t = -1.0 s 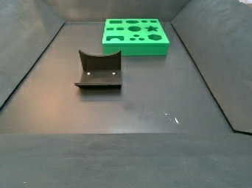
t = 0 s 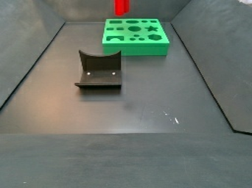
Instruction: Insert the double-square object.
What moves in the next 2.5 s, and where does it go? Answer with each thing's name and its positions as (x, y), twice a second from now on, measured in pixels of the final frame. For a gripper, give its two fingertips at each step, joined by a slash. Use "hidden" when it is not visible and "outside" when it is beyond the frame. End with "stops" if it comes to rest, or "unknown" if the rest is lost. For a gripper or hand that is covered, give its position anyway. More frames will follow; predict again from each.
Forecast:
red double-square peg: (122, 4) (117, 8) (113, 12) (111, 14) (112, 14) (114, 14)
robot gripper: outside (120, 4)/(114, 2) (114, 10)/(111, 7) (110, 13)/(111, 10) (112, 13)/(112, 10) (113, 13)/(114, 11)

